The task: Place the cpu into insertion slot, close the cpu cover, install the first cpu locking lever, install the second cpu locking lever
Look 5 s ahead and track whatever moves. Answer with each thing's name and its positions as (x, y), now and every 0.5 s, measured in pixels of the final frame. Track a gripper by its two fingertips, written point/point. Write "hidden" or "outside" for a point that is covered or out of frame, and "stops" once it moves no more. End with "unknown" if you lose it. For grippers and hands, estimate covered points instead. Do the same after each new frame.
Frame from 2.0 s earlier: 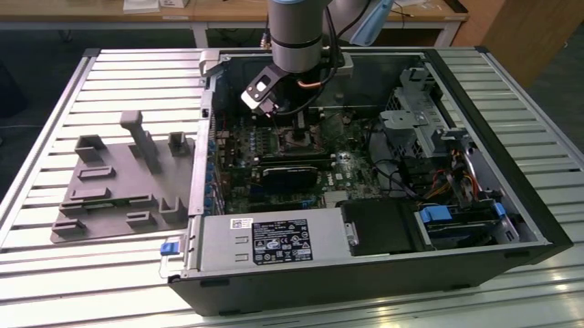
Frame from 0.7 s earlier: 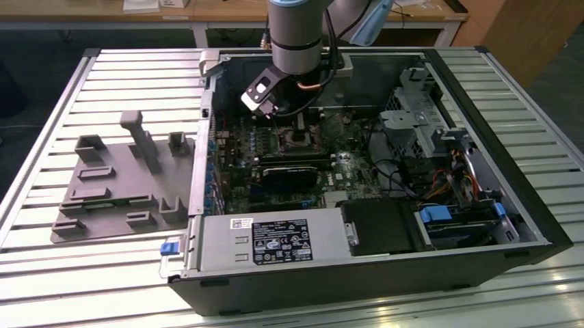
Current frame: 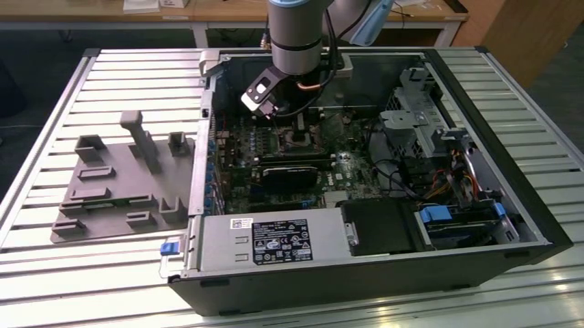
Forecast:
gripper: (298, 143)/(298, 143) (298, 143)/(298, 143) (298, 143)/(298, 143) (298, 141)/(298, 141) (299, 137)/(299, 137) (299, 133)/(299, 133) (300, 128)/(300, 128) stops

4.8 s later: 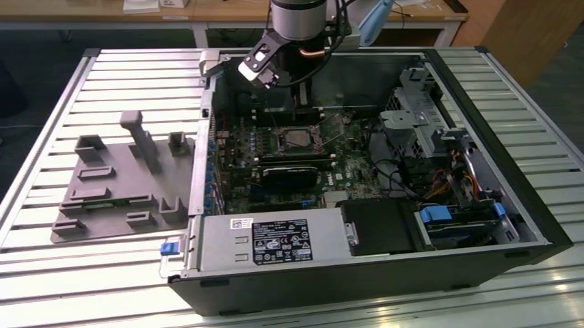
gripper: (300, 124)/(300, 124) (301, 123)/(301, 123) (301, 123)/(301, 122) (303, 122)/(303, 122) (308, 122)/(308, 122) (314, 122)/(314, 122) (318, 121)/(318, 121) (322, 121)/(322, 121) (326, 121)/(326, 121) (331, 120)/(331, 120) (335, 120)/(335, 119)

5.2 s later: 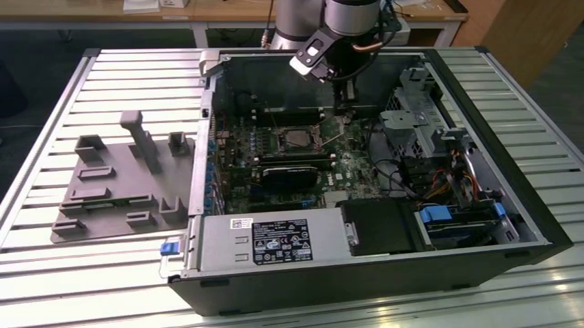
gripper: (337, 119)/(337, 119) (342, 119)/(342, 119) (347, 119)/(347, 119) (349, 120)/(349, 120) (350, 122)/(350, 122) (351, 124)/(350, 124) (350, 126)/(350, 126) (350, 127)/(350, 127) (350, 127)/(350, 127) (347, 127)/(347, 127) (344, 128)/(344, 128)

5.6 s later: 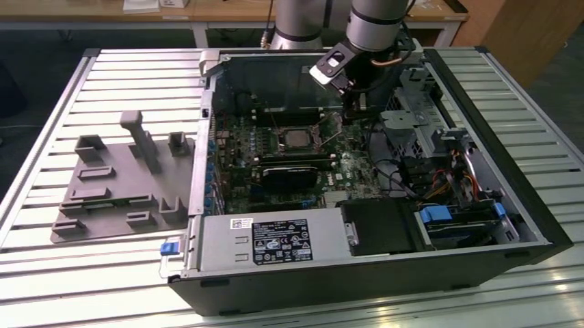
metal CPU socket cover: (329, 128) (329, 128) (327, 127) (325, 127) (321, 126) (317, 125) (312, 128) (306, 132) (301, 135) stops
gripper: (343, 128)/(343, 128) (342, 128)/(342, 128) (340, 128)/(340, 128) (336, 128)/(336, 127) (331, 128)/(331, 127) (324, 128)/(324, 128) (321, 128)/(321, 128) (320, 128)/(320, 128) (319, 128)/(319, 128) (316, 129)/(316, 129) (313, 132)/(313, 132)

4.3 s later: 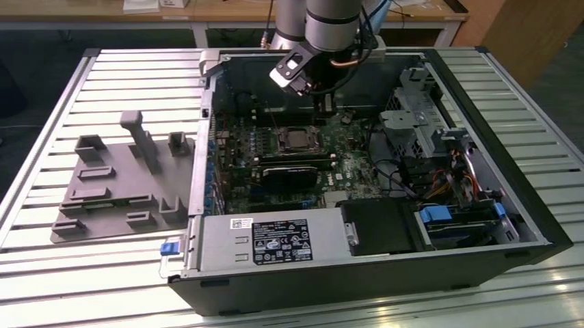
gripper: (318, 129)/(318, 129) (314, 131)/(314, 131) (311, 135)/(311, 135) (307, 137)/(307, 137) stops

